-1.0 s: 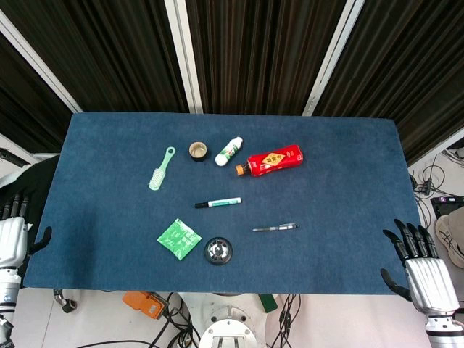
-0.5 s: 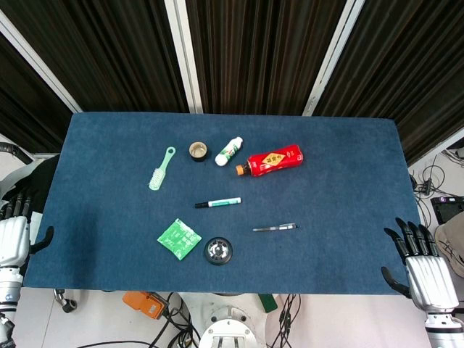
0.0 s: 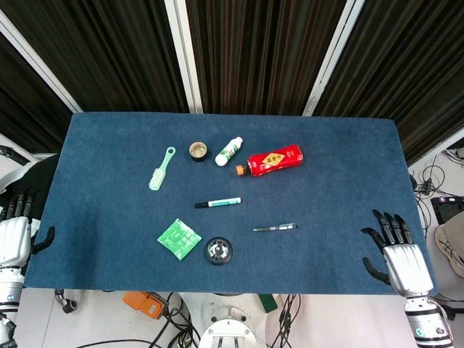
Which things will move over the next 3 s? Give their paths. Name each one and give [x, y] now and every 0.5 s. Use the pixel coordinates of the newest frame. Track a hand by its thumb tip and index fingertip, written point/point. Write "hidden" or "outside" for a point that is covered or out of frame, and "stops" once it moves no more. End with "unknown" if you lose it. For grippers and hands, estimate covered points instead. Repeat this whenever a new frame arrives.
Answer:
grey ballpoint pen: [276, 228] [276, 228] [276, 228] [276, 228] [276, 227] [274, 223] [254, 198]
right robot hand: [364, 258]/[362, 231] [313, 239]/[307, 220] [292, 237]/[287, 220] [283, 234]/[280, 222] [277, 231]/[276, 223] [274, 227]/[272, 220] [256, 202]/[255, 195]

